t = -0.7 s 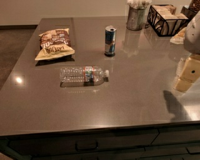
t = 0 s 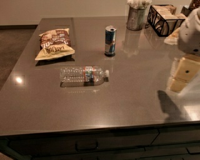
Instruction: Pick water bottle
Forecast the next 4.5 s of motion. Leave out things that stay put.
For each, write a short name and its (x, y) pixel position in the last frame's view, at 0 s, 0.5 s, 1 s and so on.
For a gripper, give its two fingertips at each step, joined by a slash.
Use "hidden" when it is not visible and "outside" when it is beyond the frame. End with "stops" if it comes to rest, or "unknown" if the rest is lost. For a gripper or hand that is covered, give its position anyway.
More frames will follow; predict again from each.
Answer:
clear plastic water bottle: (84, 74) (84, 74) (84, 74) (84, 74) (84, 74) (84, 74) (84, 74) (82, 76) (81, 71) (79, 62)
robot gripper: (171, 93)/(165, 42) (146, 96)/(145, 46) (122, 99)/(124, 49) (105, 96)/(108, 53) (92, 96)/(95, 58) (86, 95)/(89, 59) (83, 93)/(86, 62) (83, 86)/(85, 69) (82, 79)/(84, 67) (82, 70)/(84, 58)

